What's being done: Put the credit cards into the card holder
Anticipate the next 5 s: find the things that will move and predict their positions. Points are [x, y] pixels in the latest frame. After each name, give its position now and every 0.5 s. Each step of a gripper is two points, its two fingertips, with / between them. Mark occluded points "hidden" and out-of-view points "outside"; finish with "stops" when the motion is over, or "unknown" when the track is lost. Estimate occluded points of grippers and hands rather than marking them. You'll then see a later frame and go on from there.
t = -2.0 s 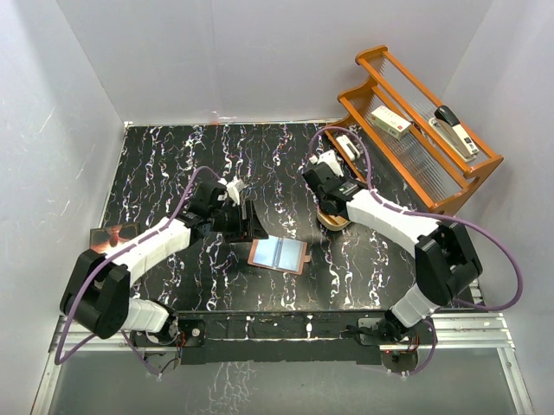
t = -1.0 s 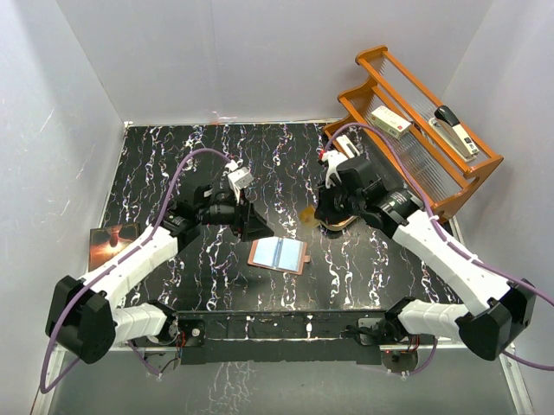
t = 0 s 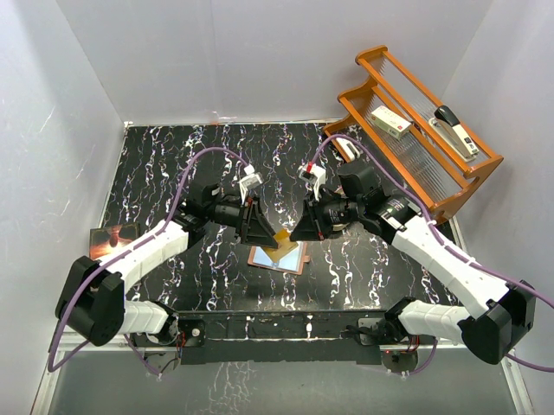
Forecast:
pink leather card holder: [279, 254] [279, 254] [278, 254] [277, 254] [271, 254] [262, 255] stops
gold credit card: [280, 246] [274, 248] [263, 245] [250, 247] [248, 250] [251, 251] [254, 247] [255, 249] stops
robot's left gripper: [280, 241]/[279, 245] [278, 242]/[278, 243] [263, 241]/[264, 241] [246, 239]/[248, 238] [247, 243]/[248, 242] [250, 245]/[251, 245] [253, 241]/[254, 240] [253, 243]/[254, 243] [254, 246]/[255, 246] stops
robot's right gripper: [290, 237]/[290, 236] [289, 238]/[294, 234] [297, 236]/[311, 237] [295, 248]/[307, 249] [286, 253]/[293, 252] [283, 250]/[287, 249] [284, 251]/[291, 250] [285, 252]/[290, 251] [286, 252]/[290, 251] stops

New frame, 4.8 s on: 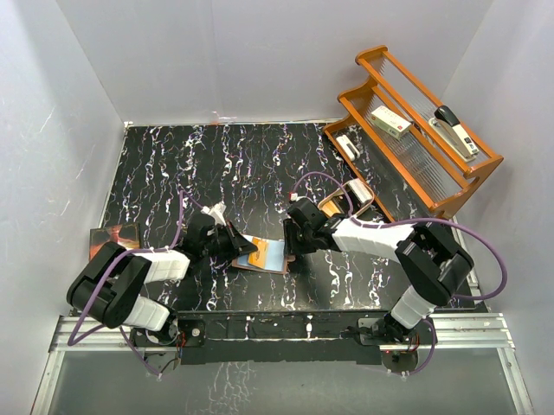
gold credit card: [257, 252] [257, 252] [257, 252] [257, 253] [260, 253] [260, 253] [260, 253] [262, 254] [264, 254] [265, 254] [269, 254]
robot's left gripper: [256, 247]/[257, 247] [256, 247]/[256, 247] [257, 246]/[257, 246] [255, 248]/[256, 248] [260, 247]/[261, 247] [261, 248]/[263, 247] [253, 250]/[260, 247] [256, 252]/[261, 251] [255, 250]/[265, 247] [257, 250]/[263, 249] [263, 251]/[269, 250]

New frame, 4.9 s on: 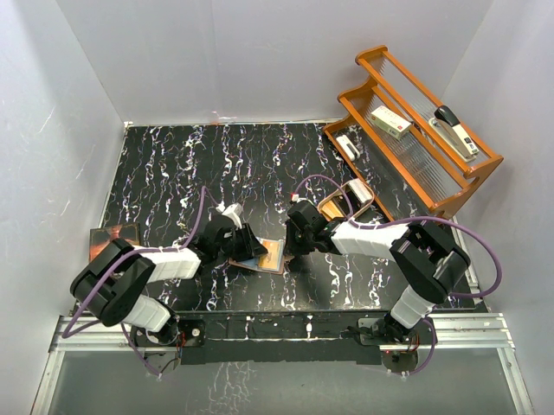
robot's left gripper: [262, 251]/[267, 250] [261, 249]/[272, 246] [249, 240]/[263, 238] [229, 243]/[246, 240] [227, 249]/[243, 246] [229, 254]/[244, 251] [233, 255]/[247, 251] [237, 259]/[249, 255] [242, 260]/[252, 255] [241, 248]/[247, 246] [247, 248]/[248, 248]
robot's right gripper: [284, 252]/[286, 252] [287, 248]/[293, 247] [296, 218]/[309, 214] [334, 193]/[347, 189] [348, 192]/[359, 186] [354, 190]/[360, 186] [354, 189]/[357, 188] [354, 187]/[355, 186] [349, 187]/[350, 187] [306, 202]/[308, 201] [280, 233]/[281, 233]

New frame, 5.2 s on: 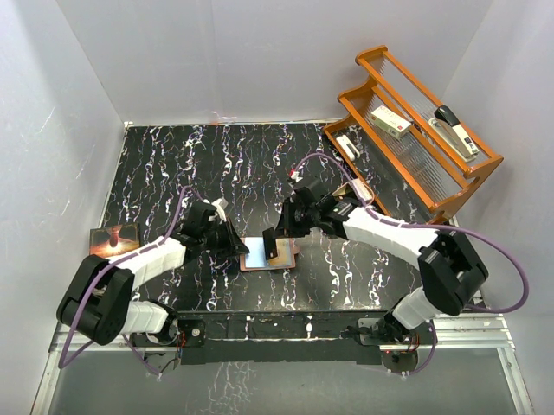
robot's right gripper: [273, 235]/[275, 236] [276, 245]/[278, 245] [280, 245]/[282, 245] [271, 245]/[272, 245] [277, 243]/[279, 243] [278, 243]/[280, 243] [281, 244]/[283, 244] [277, 245]/[278, 245] [275, 242]/[276, 242] [270, 244]/[272, 244] [265, 248]/[271, 248]

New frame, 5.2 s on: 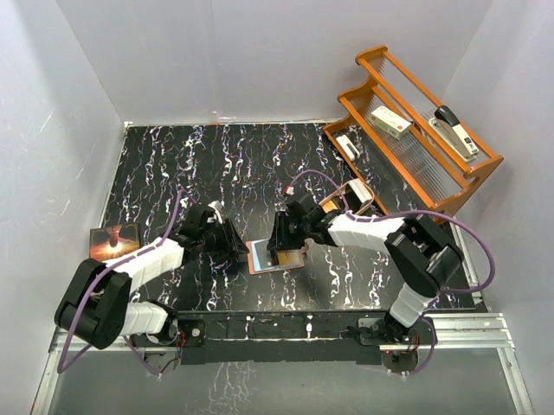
robot's left gripper: [238, 255]/[248, 250] [242, 257]/[252, 252] [242, 257]/[252, 252] [244, 257]/[252, 252] [244, 257]/[252, 252] [241, 258]/[251, 252] [242, 255]/[253, 249] [246, 253]/[256, 246] [256, 241]/[264, 233] [266, 245]/[271, 240] [268, 250]/[270, 249]
robot's right gripper: [268, 247]/[276, 248] [265, 255]/[273, 255] [263, 253]/[273, 253] [262, 253]/[272, 253] [255, 258]/[262, 258] [274, 243]/[290, 240] [294, 242]/[309, 238] [300, 253]/[305, 251] [290, 254]/[294, 253] [285, 256]/[292, 254] [281, 250]/[289, 249]

